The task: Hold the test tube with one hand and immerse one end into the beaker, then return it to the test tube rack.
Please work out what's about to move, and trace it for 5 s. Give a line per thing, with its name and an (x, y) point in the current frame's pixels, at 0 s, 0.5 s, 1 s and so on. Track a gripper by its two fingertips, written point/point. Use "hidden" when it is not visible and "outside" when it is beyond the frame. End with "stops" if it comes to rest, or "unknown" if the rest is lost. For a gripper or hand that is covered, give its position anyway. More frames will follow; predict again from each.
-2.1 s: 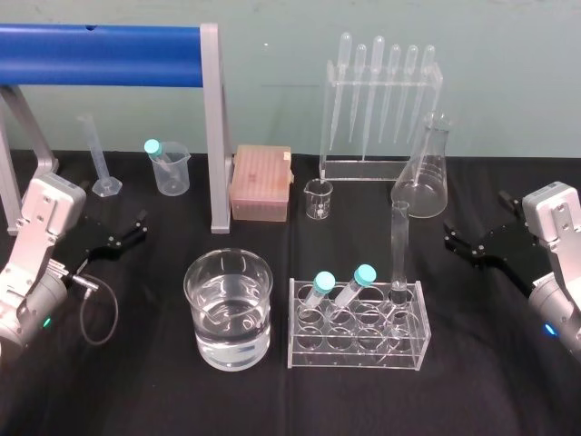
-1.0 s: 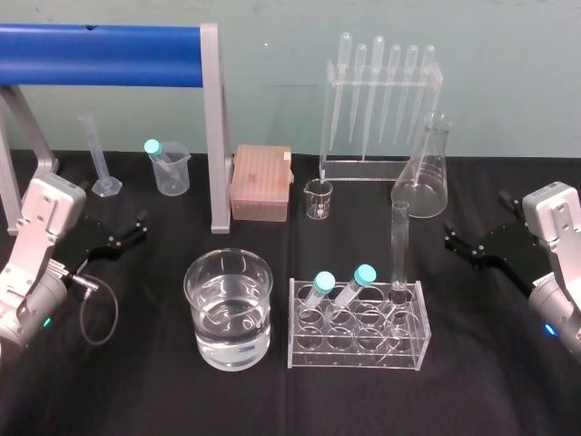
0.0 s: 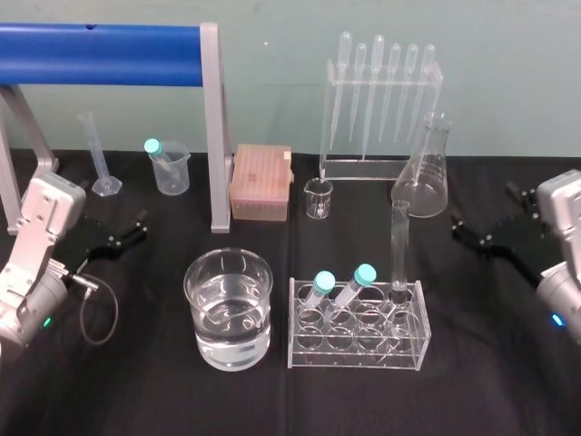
robot's right gripper: (455, 206)/(507, 184) (471, 169)/(526, 153) (448, 159)/(507, 131) (395, 199)/(444, 164) (372, 225)/(417, 194) (368, 235)/(411, 207) (368, 239)/(410, 212) (365, 240)/(407, 212) (366, 239)/(408, 212) (372, 233)/(400, 215) (383, 229)/(393, 222)

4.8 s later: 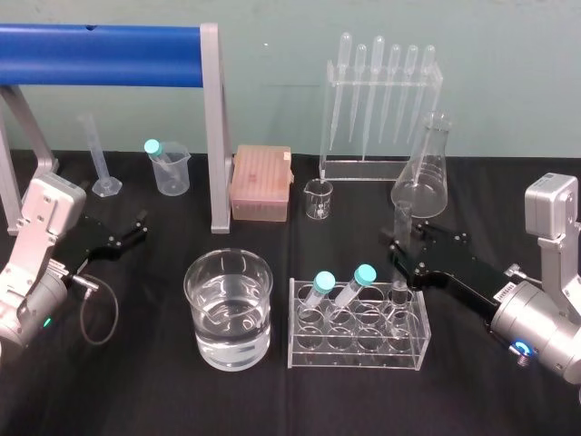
clear glass test tube: (400, 265) (402, 263) (415, 232) (427, 200) (423, 188) (408, 189) (393, 191) stops
robot's right gripper: (381, 229)/(394, 220) (383, 229)/(393, 222) (383, 211)/(393, 205) (411, 157)/(422, 149) (395, 141)/(405, 135) (374, 152)/(383, 145) stops

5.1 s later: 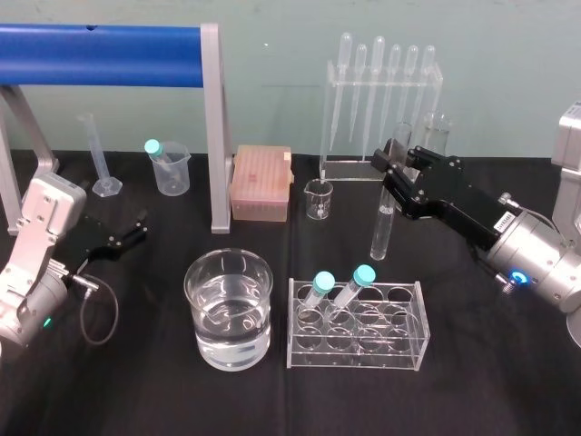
clear glass test tube: (390, 191) (390, 191) (356, 156) (311, 150) (258, 163) (220, 187) (215, 225) (221, 242) (221, 249) stops
robot's right gripper: (375, 152)/(384, 145) (374, 152)/(384, 145) (347, 117)/(355, 109) (274, 100)/(280, 90) (219, 120)/(224, 109) (190, 154)/(194, 142) (184, 193)/(188, 182) (188, 214)/(191, 203) (188, 225)/(191, 214) stops

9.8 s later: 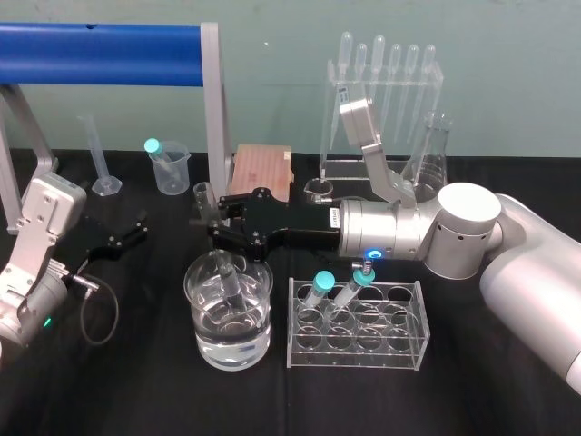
clear glass test tube: (221, 250) (221, 250) (221, 250) (221, 250) (221, 250) (221, 249) (222, 232) (259, 201) (322, 172) (371, 167) (400, 195)
robot's right gripper: (188, 224)/(191, 214) (188, 224)/(191, 214) (188, 224)/(191, 214) (188, 224)/(191, 214) (188, 224)/(191, 214) (188, 224)/(191, 214) (188, 211)/(190, 199) (208, 150)/(211, 137) (281, 109)/(288, 96) (363, 135)/(372, 125) (403, 166)/(413, 157)

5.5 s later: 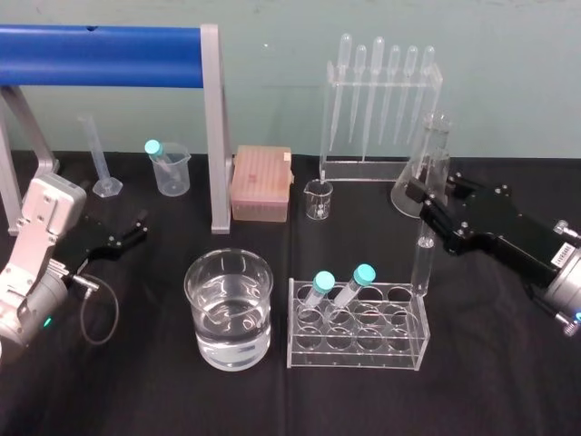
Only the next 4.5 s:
clear glass test tube: (429, 223) (426, 234) (418, 233) (408, 231) (404, 239) (402, 248) (400, 256) (398, 260) stops
robot's right gripper: (410, 181)/(420, 173) (406, 195)/(416, 187) (399, 192)/(408, 185) (388, 191)/(397, 184) (377, 198)/(386, 191) (380, 208)/(389, 201) (374, 216)/(382, 209) (371, 223)/(379, 216) (370, 222)/(380, 214) (360, 228)/(386, 206)

